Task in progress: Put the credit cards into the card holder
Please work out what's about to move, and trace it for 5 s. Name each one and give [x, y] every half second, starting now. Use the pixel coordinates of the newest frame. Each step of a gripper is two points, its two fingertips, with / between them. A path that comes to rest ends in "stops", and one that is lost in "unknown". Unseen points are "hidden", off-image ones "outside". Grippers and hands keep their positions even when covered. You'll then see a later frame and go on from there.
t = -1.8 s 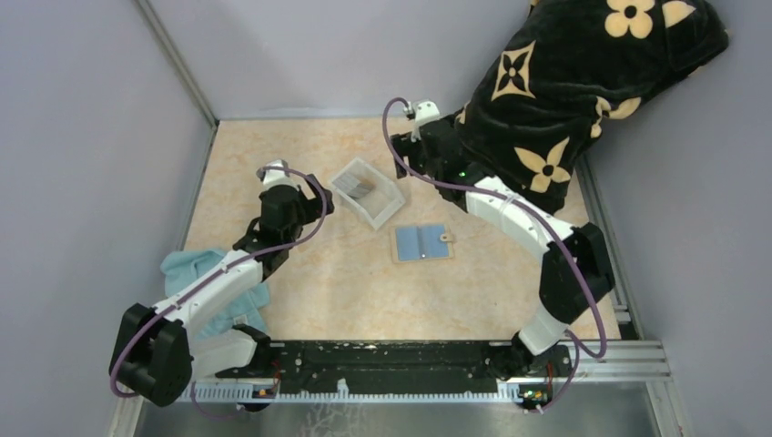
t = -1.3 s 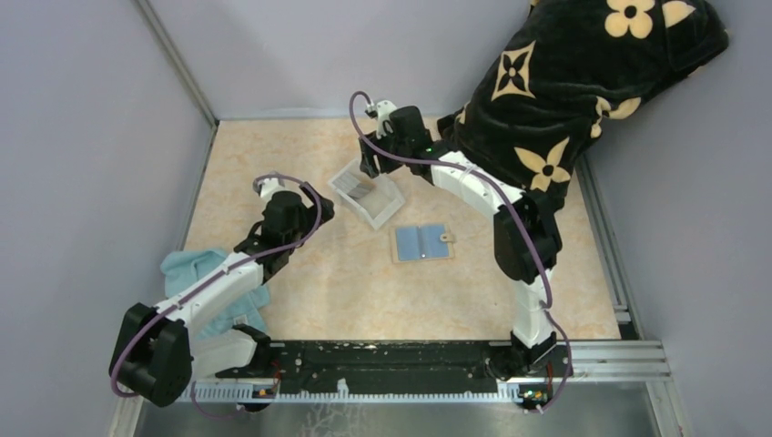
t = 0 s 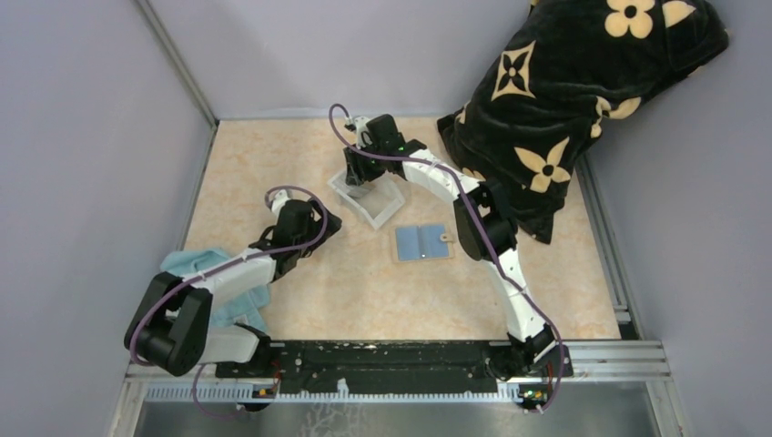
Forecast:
gold card with black stripe: [359, 186] [356, 187] [351, 185] [357, 184] [374, 199] [383, 228] [384, 246] [381, 246] [381, 246] [384, 247] [404, 249]
robot's left gripper: [316, 237]/[338, 219] [321, 236]/[342, 217] [320, 235]/[341, 216] [312, 234]/[334, 215] [317, 211]/[338, 202] [351, 218]/[363, 223] [363, 232]/[370, 240] [370, 239]/[377, 247] [377, 241]/[378, 242] [381, 243]/[381, 243] [404, 247]/[404, 247]
robot's right gripper: [346, 183]/[356, 178] [345, 183]/[351, 180] [339, 182]/[341, 181] [350, 177]/[350, 177] [367, 174]/[368, 173] [385, 220]/[385, 220] [383, 225]/[384, 225] [381, 226]/[381, 226] [380, 228]/[381, 227] [385, 221]/[390, 219] [423, 214]/[432, 213]

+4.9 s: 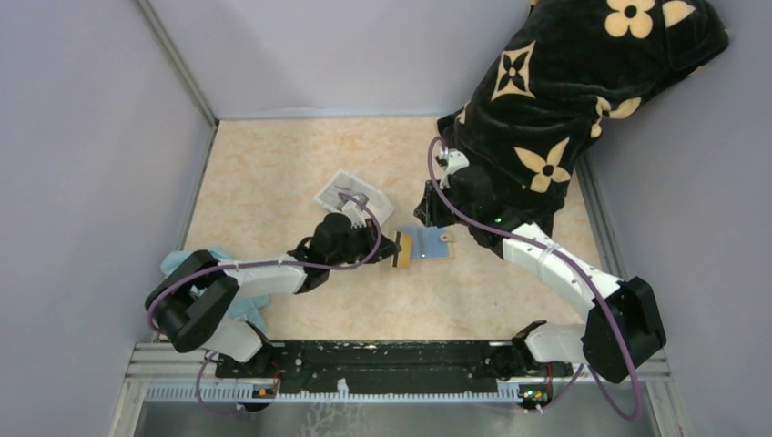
gold card with black stripe: [402, 250] [412, 246] [419, 239] [419, 240] [419, 242] [420, 243] [421, 244] stops
robot's left gripper: [400, 248]/[400, 248] [410, 243]/[410, 243] [416, 236]/[416, 236] [416, 236]/[416, 236] [416, 238]/[416, 238] [420, 239]/[420, 239] [417, 241]/[417, 241] [419, 240]/[419, 240] [420, 240]/[420, 240] stops
robot's right gripper: [416, 211]/[425, 209] [435, 233]/[437, 232] [438, 236]/[438, 236] [442, 237]/[442, 237] [446, 239]/[447, 239] stops

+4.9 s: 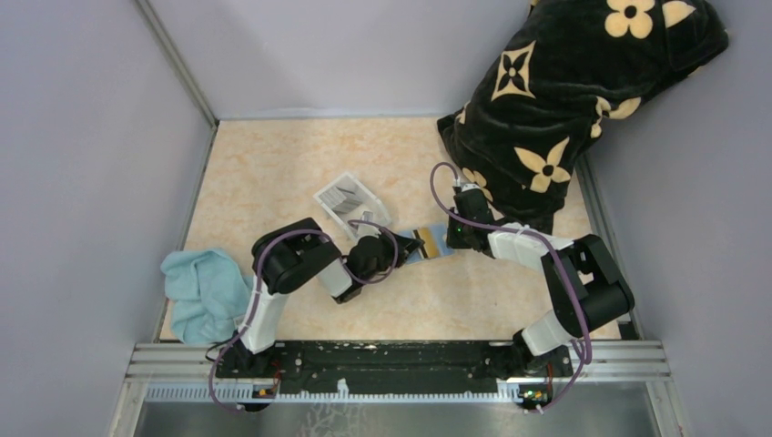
robot's left gripper: [424, 242]/[424, 242] [430, 242]/[431, 240] [424, 242]/[440, 233] [413, 243]/[433, 236] [403, 242]/[413, 240] [415, 237]/[416, 237] [414, 242]/[414, 242] [416, 242]/[416, 242] [419, 242]/[419, 242] [424, 240]/[424, 240] [430, 240]/[430, 240]

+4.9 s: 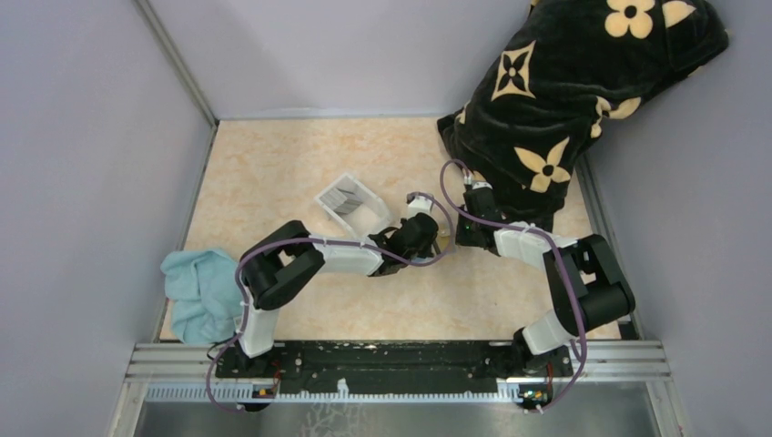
robot's left gripper: [430, 240]/[430, 240] [427, 235]/[428, 235] [390, 204]/[419, 202] [343, 199]/[374, 193] [323, 226]/[350, 208] [311, 234]/[328, 217] [314, 235]/[327, 222] [319, 242]/[332, 230] [321, 235]/[333, 223] stops
robot's right gripper: [458, 237]/[459, 237] [460, 239]/[461, 239] [448, 200]/[462, 199] [401, 154]/[425, 150] [351, 167]/[373, 159] [334, 182]/[350, 174] [334, 192]/[350, 185] [335, 195]/[347, 190] [336, 198]/[345, 194] stops

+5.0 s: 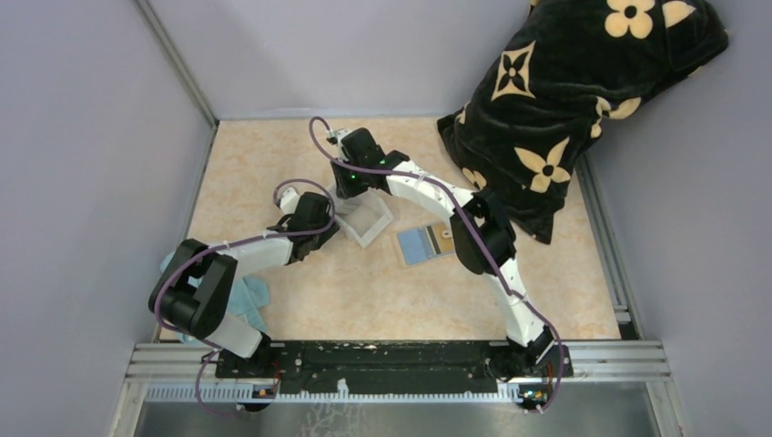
silver card: [346, 200] [355, 196] [371, 220] [387, 244] [394, 258] [393, 265] [396, 259] [400, 251] [403, 243] [404, 241] [409, 242]
robot's left gripper: [323, 233]/[334, 223] [321, 233]/[334, 222] [319, 225]/[342, 209] [354, 232]/[375, 236] [373, 243]/[390, 256] [385, 252]/[395, 263] [393, 257]/[393, 257] [393, 247]/[393, 247] [399, 235]/[399, 235] [400, 236]/[400, 236] [396, 242]/[402, 237]
robot's right gripper: [337, 196]/[341, 194] [350, 187]/[350, 187] [380, 186]/[380, 186] [399, 232]/[399, 231] [395, 251]/[396, 251] [397, 251]/[397, 251] [399, 249]/[401, 248] [406, 245]/[420, 241] [406, 245]/[417, 242] [409, 238]/[409, 238] [412, 238]/[413, 238]

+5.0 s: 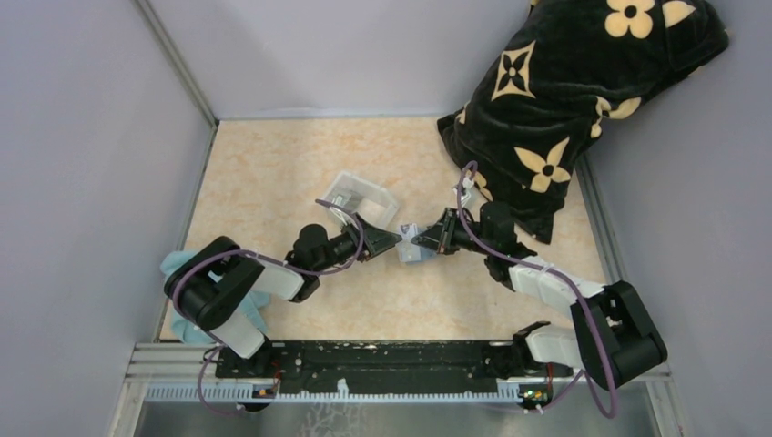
silver card: [410, 243] [420, 241] [429, 239] [434, 234] [435, 231] [435, 231] [434, 231] [436, 227] [437, 231] [438, 236] [438, 239]
robot's left gripper: [395, 243]/[401, 237] [386, 249]/[393, 245] [392, 258]/[394, 257] [398, 255]/[399, 255] [399, 253]/[399, 253] [400, 252]/[400, 252] [401, 252]/[401, 252] [400, 251]/[400, 251] stops
robot's right gripper: [413, 238]/[414, 238] [426, 225]/[427, 225] [433, 234]/[434, 234] [437, 230]/[438, 230] [441, 224]/[442, 224] [439, 226]/[440, 226] [438, 227]/[439, 227] [441, 222]/[441, 222] [442, 230]/[442, 230] stops

